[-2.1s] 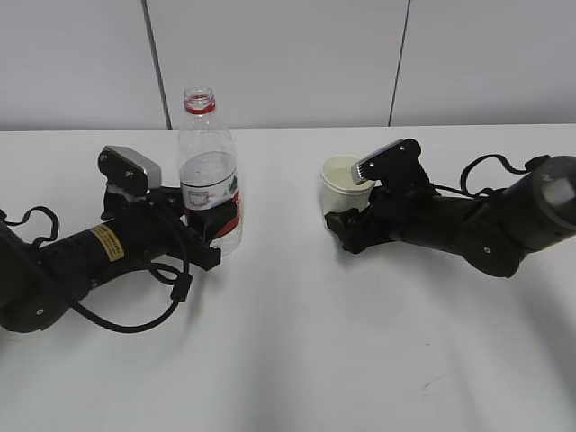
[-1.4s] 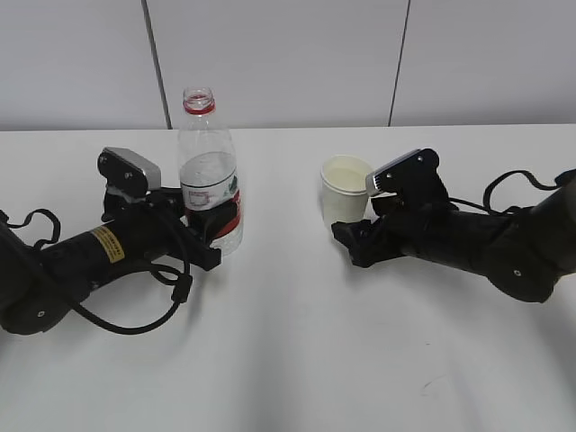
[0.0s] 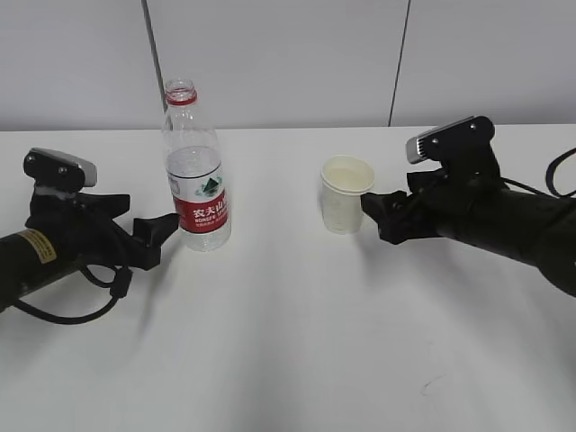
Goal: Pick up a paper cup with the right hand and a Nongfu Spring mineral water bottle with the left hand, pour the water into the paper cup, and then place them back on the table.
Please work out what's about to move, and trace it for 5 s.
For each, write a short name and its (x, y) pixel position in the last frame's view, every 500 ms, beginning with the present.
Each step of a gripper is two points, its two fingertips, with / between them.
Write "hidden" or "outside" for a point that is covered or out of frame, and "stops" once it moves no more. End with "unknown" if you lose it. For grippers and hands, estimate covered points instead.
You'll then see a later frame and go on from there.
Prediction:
robot's left gripper: (136, 206)/(169, 220) (95, 191)/(133, 200) (57, 174)/(97, 179) (42, 171)/(83, 177) (12, 159)/(56, 165) (5, 140)/(50, 146) outside/(39, 166) outside/(29, 167) outside/(24, 160) outside outside
robot's right gripper: (368, 200)/(407, 183) (423, 182)/(466, 172) (459, 145)/(503, 140) (474, 139)/(520, 134) (492, 138)/(541, 134) (492, 133)/(542, 132) (485, 129)/(533, 127) (491, 143)/(539, 140) (501, 122)/(551, 118) (525, 146)/outside (564, 187)/outside

